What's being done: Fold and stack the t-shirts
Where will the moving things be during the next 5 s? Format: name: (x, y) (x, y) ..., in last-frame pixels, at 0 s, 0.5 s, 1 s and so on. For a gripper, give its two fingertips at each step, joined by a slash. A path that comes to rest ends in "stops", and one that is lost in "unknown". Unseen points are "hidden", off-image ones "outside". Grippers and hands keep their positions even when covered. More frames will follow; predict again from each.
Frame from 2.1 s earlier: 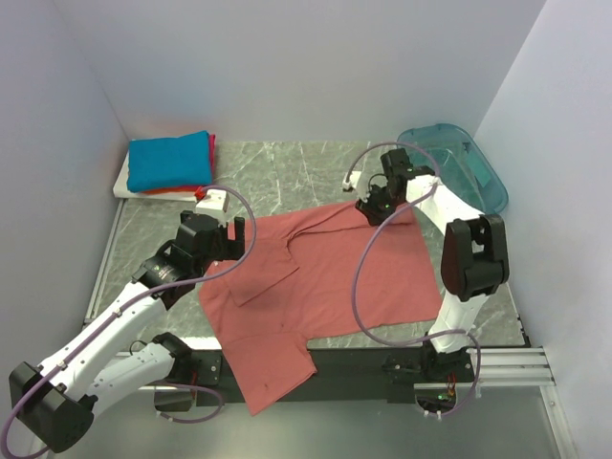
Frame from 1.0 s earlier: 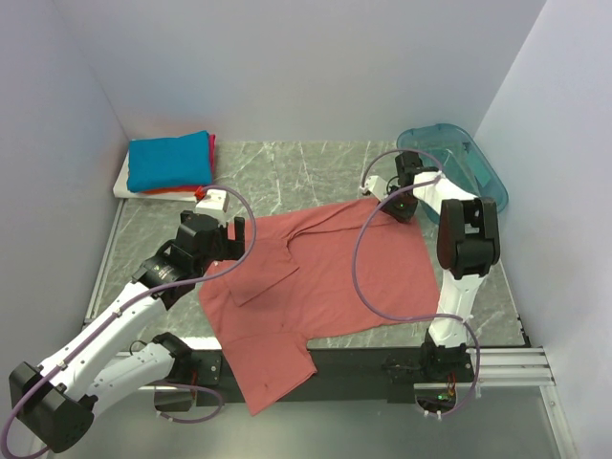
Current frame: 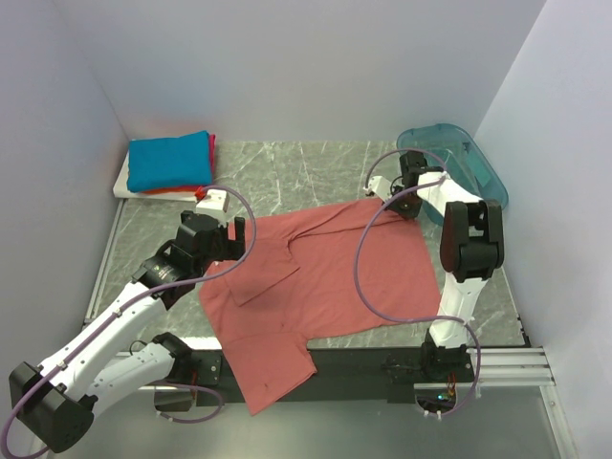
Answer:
salmon red t-shirt: (310, 284) (310, 284) (310, 284) (310, 284) (309, 283) (303, 278) (295, 273) stops
robot's left gripper: (210, 234)/(243, 238) (210, 234)/(243, 238) (204, 233)/(237, 230) (192, 253)/(214, 235) (201, 238)/(212, 230) (203, 219)/(204, 218) (198, 211)/(213, 206) (164, 187)/(195, 172) (185, 261)/(208, 241) (186, 253)/(207, 233) (191, 250)/(213, 232)
robot's right gripper: (406, 218)/(406, 218) (408, 223)/(411, 217) (391, 205)/(394, 200) (381, 220)/(391, 210) (381, 224)/(390, 215) (382, 226)/(390, 218) (387, 229)/(396, 220) (402, 242)/(411, 231) (413, 261)/(424, 253) (406, 229)/(416, 221) (391, 218)/(391, 218)

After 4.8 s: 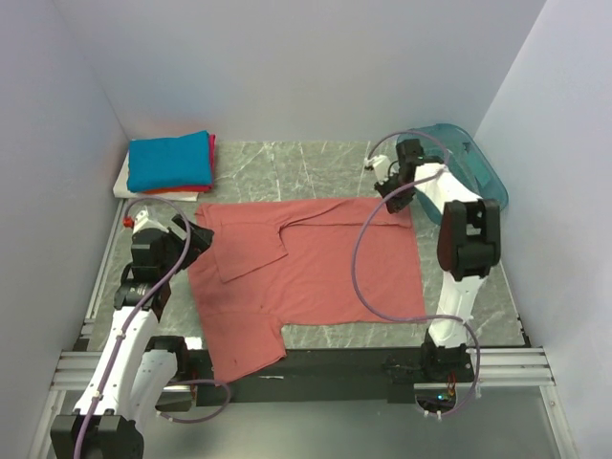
robot's left gripper: (190, 249)/(211, 231) (194, 250)/(215, 233) (194, 245)/(215, 229) (194, 243)/(216, 226) (207, 216)/(232, 213) (258, 246)/(277, 270) (268, 367)/(277, 389) (227, 365)/(237, 383) (229, 368)/(238, 382) (228, 372)/(236, 384) (230, 375)/(236, 384)
robot's right gripper: (390, 212)/(391, 212) (393, 212)/(393, 212) (393, 206)/(393, 206) (393, 195)/(393, 195) (390, 187)/(390, 187) (363, 204)/(370, 192) (378, 232)/(385, 218) (385, 230)/(392, 217) (388, 232)/(394, 219) stops

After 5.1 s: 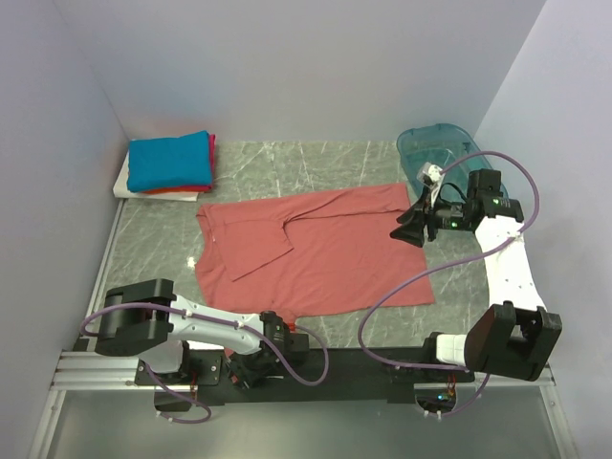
salmon red t-shirt: (303, 267) (303, 267) (304, 264) (307, 258) (309, 256) stops
robot's left gripper: (231, 376)/(235, 383) (234, 377)/(235, 377) (250, 359)/(250, 359) (252, 325)/(252, 325) (247, 307)/(247, 307) (251, 302)/(251, 302) stops
robot's right gripper: (390, 233)/(396, 221) (390, 234)/(396, 221) (393, 233)/(400, 220) (415, 239)/(424, 227) (434, 298)/(436, 284) (435, 300)/(434, 285) (430, 303)/(428, 293) (431, 297)/(431, 296) (428, 299)/(427, 286) (429, 309)/(428, 299) (428, 300)/(428, 300)

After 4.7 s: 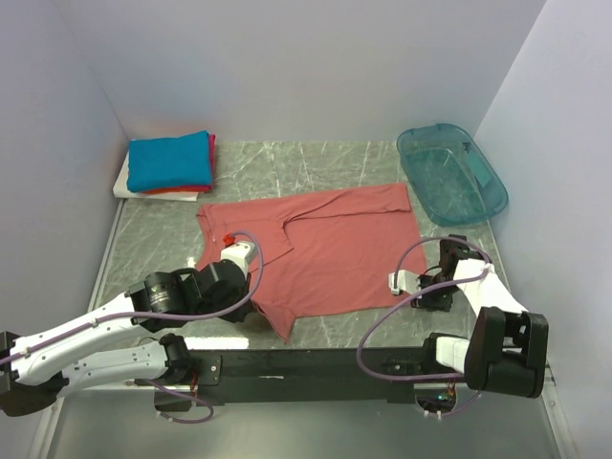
salmon red t-shirt: (309, 255) (307, 252) (305, 248) (307, 243) (310, 236) stops
robot's left gripper: (252, 307)/(252, 307) (250, 304)/(250, 304) (250, 289)/(250, 289) (248, 263)/(248, 263) (243, 232)/(243, 232) (243, 226)/(243, 226) (246, 225)/(246, 225) (247, 219)/(247, 219) (246, 214)/(246, 214) stops
robot's right gripper: (429, 310)/(428, 300) (427, 297)/(427, 297) (420, 259)/(420, 259) (420, 243)/(420, 243) (419, 229)/(419, 229) (416, 223)/(416, 223) (419, 224)/(419, 224) (422, 238)/(422, 238) (422, 242)/(422, 242) (419, 238)/(419, 238) (413, 233)/(413, 233)

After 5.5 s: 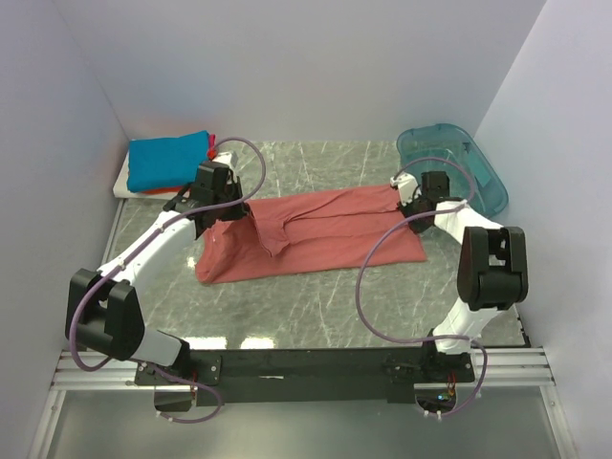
robot's left gripper: (246, 210)/(246, 210) (247, 209)/(247, 209) (251, 206)/(251, 206) (260, 200)/(260, 200) (263, 203)/(263, 203) (263, 202)/(263, 202) (243, 189)/(263, 188) (190, 201)/(222, 192) (194, 243)/(221, 231) stops
robot's right gripper: (410, 227)/(411, 226) (398, 217)/(411, 208) (390, 229)/(402, 219) (389, 231)/(401, 222) (388, 231)/(399, 222) (388, 231)/(399, 222) (388, 232)/(400, 222) (332, 232)/(338, 221) (296, 225)/(305, 224) (286, 222)/(295, 225) (287, 223)/(289, 224)

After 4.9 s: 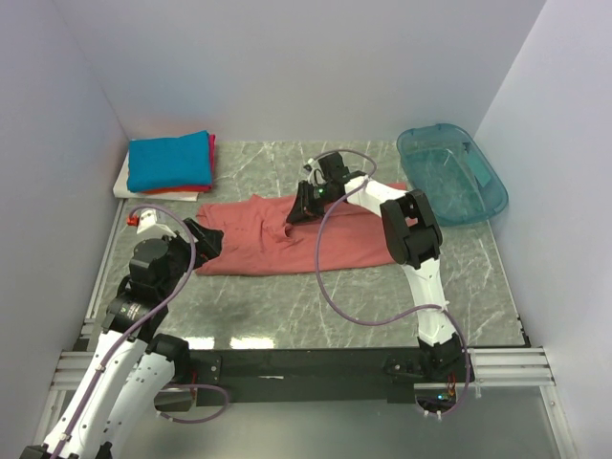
robot's left gripper: (193, 244)/(221, 231) (193, 244)/(221, 231) (193, 244)/(221, 231) (193, 244)/(221, 231) (193, 244)/(221, 232) (193, 244)/(221, 232) (194, 244)/(221, 232) (194, 245)/(221, 233) (197, 248)/(222, 234) (211, 277)/(221, 256) (208, 273)/(212, 258)
robot's right gripper: (287, 222)/(289, 224) (290, 222)/(290, 222) (286, 219)/(296, 223) (282, 222)/(290, 226) (284, 223)/(292, 227) (284, 227)/(288, 229) (289, 226)/(289, 226) (293, 211)/(293, 211) (308, 211)/(315, 209) (326, 250)/(329, 222) (340, 263)/(341, 241)

